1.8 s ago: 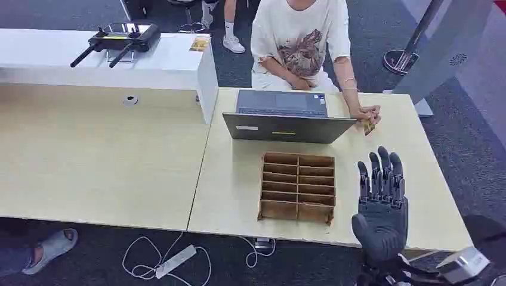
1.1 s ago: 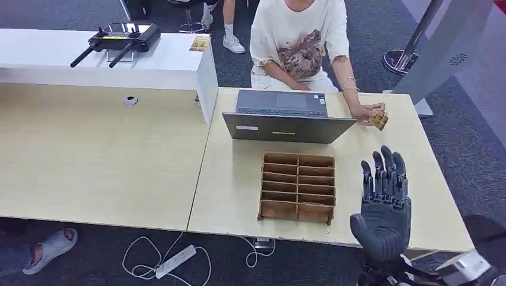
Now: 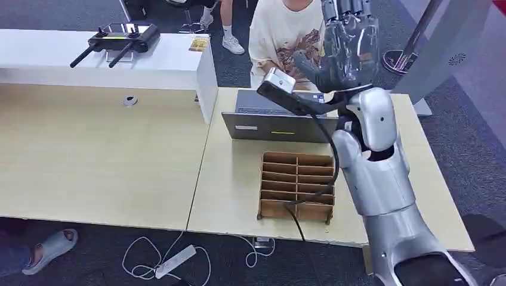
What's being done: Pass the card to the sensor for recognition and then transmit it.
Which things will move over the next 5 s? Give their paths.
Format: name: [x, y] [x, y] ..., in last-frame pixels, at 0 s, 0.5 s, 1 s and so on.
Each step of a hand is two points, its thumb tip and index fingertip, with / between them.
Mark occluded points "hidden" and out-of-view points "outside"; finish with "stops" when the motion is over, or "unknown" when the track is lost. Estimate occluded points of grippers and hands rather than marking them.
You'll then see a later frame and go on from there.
yellow printed card: hidden hidden hidden hidden hidden [301, 41] [301, 40] [298, 28] [293, 18] [321, 18] [364, 41]
robot hand: [297, 55]/[326, 0] [284, 18]/[299, 0] [294, 17]/[296, 0] [295, 27]/[298, 3] [296, 37]/[300, 6] [299, 42]/[302, 20] [298, 40]/[301, 27] [301, 24]/[308, 15] [304, 8]/[314, 2] [336, 9]/[345, 2] [376, 36]/[388, 28]
human hand on the right: outside outside outside outside outside [293, 39]/[300, 43] [293, 36]/[299, 42] [295, 61]/[294, 65] [299, 87]/[292, 90] [303, 88]/[296, 91] [305, 88]/[298, 91]

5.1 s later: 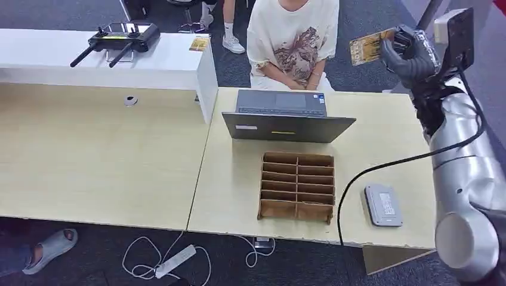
yellow printed card: [373, 47] [401, 77] [429, 116] [443, 156] [428, 176] [408, 189] [389, 191] [379, 190] [377, 191] [379, 193] [385, 200]
robot hand: [384, 43]/[397, 35] [413, 76]/[423, 71] [440, 115]/[451, 112] [455, 156]/[465, 153] [439, 174]/[448, 170] [417, 186]/[425, 182] [397, 188]/[405, 183] [387, 188]/[395, 183] [386, 189]/[394, 184] [388, 191]/[395, 187] [393, 197]/[400, 193]

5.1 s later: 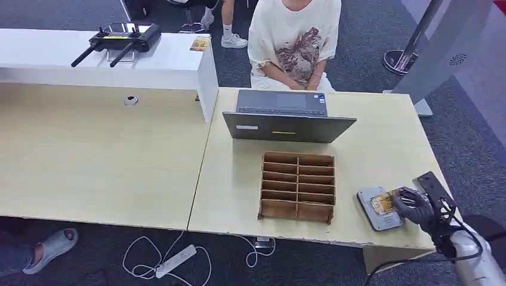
yellow printed card: [387, 201] [389, 203] [391, 205] [392, 199] [405, 171] [427, 123] [410, 67] [367, 28] [349, 32] [332, 35] [315, 38]
robot hand: [394, 198]/[401, 194] [396, 201]/[404, 196] [398, 201]/[406, 198] [401, 198]/[409, 193] [414, 169]/[423, 167] [437, 122]/[448, 119] [421, 65]/[432, 61] [376, 30]/[384, 17] [357, 34]/[363, 21] [338, 37]/[342, 24] [319, 41]/[320, 27]
human hand on the right: [305, 88]/[298, 91] [305, 88]/[298, 91] [305, 88]/[298, 91] [305, 88]/[298, 91] [305, 88]/[298, 91] [305, 88]/[298, 91] [305, 88]/[298, 91] [305, 88]/[298, 91] [307, 70]/[303, 75] [308, 52]/[308, 58] [310, 35]/[312, 42]

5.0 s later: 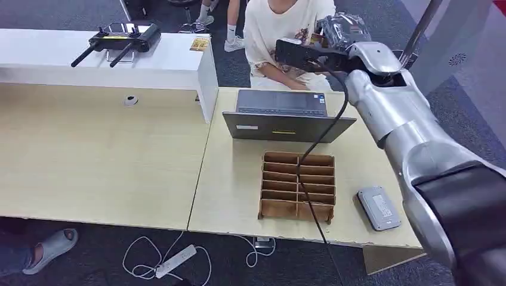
yellow printed card: [315, 38] [328, 58] [340, 79] [353, 100] stops
robot hand: [319, 41]/[320, 27] [322, 32]/[335, 18] [325, 23]/[350, 9] [328, 14]/[365, 0] [370, 76]/[412, 50] [412, 138]/[458, 100] [353, 190]/[425, 155] [317, 202]/[349, 153] [314, 210]/[335, 161] [312, 214]/[325, 166] [313, 215]/[322, 169]
human hand on the right: [310, 35]/[312, 42] [328, 55]/[328, 63] [345, 76]/[344, 83] [363, 96]/[360, 104] [364, 98]/[364, 110] [365, 100]/[369, 115] stops

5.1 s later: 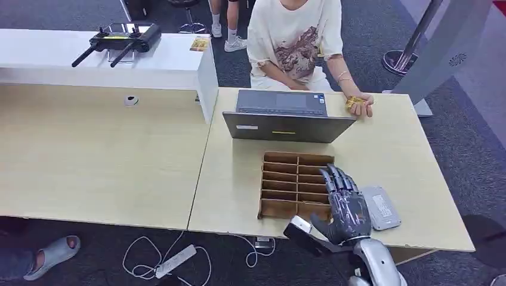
robot hand: [313, 215]/[322, 170] [313, 218]/[321, 176] [314, 221]/[320, 182] [312, 219]/[317, 182] [310, 214]/[313, 178] [308, 211]/[311, 176] [307, 212]/[312, 177] [309, 213]/[314, 179] [311, 215]/[318, 181] [316, 220]/[320, 185] [315, 212]/[319, 198]

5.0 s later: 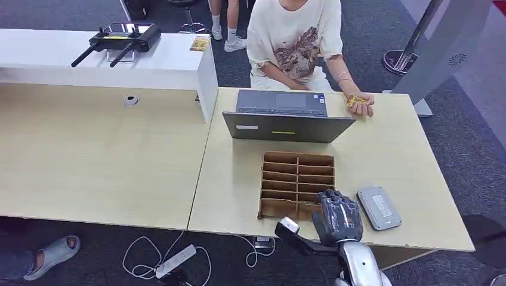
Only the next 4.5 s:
yellow printed card: [316, 204] [316, 204] [316, 204] [316, 202] [316, 199] [316, 196] [315, 193] [312, 190] [309, 184] [308, 174]
robot hand: [315, 212]/[319, 198] [315, 209]/[317, 199] [315, 208]/[318, 199] [315, 203]/[319, 196] [315, 201]/[319, 194] [315, 199]/[318, 192] [317, 196]/[319, 190] [317, 194]/[319, 188] [315, 188]/[316, 182] [315, 180]/[316, 173]

